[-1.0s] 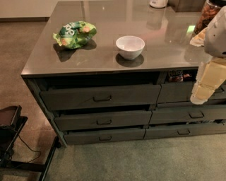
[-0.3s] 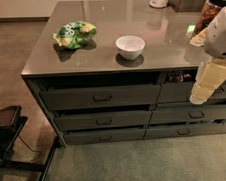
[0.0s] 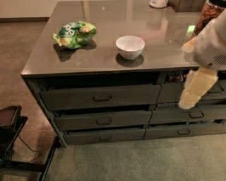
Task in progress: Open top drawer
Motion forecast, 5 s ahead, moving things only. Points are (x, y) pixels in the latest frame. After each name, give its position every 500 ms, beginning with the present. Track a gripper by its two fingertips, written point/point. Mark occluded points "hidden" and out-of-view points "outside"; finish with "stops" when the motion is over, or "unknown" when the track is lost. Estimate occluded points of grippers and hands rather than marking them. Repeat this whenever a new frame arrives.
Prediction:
robot gripper: (182, 49)/(184, 106) (155, 72)/(155, 123) (137, 84)/(135, 127) (136, 82)/(131, 124) (134, 83)/(130, 125) (131, 83)/(128, 124) (126, 81)/(125, 121) (123, 80)/(123, 118) (123, 81)/(123, 117) (122, 81)/(122, 116) (121, 81)/(121, 115)

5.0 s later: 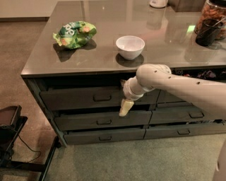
gray drawer with metal handle: (101, 95) (101, 95) (101, 95) (101, 95) (101, 96) (101, 98) (101, 99) (101, 101) (101, 104) stops
robot gripper: (121, 81)/(121, 115) (120, 81)/(121, 115) (120, 82)/(122, 116) (120, 84)/(120, 108) (119, 86)/(118, 100) (119, 89)/(118, 103) (119, 89)/(118, 103) (120, 92)/(120, 108) (121, 96)/(124, 115) (121, 95)/(130, 127) (122, 99)/(133, 134)

